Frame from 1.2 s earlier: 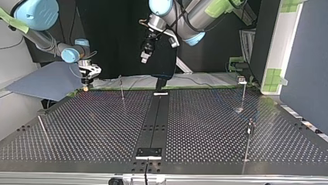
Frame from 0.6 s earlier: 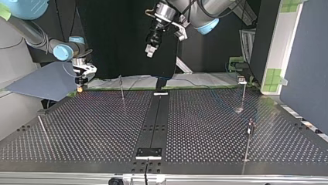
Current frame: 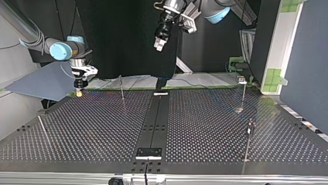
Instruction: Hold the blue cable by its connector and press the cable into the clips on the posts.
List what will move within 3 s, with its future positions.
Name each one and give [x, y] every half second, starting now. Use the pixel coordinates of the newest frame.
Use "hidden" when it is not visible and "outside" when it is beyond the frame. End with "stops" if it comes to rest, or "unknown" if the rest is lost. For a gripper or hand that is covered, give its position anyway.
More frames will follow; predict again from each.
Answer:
robot's left gripper: [158, 48] [163, 42] stops

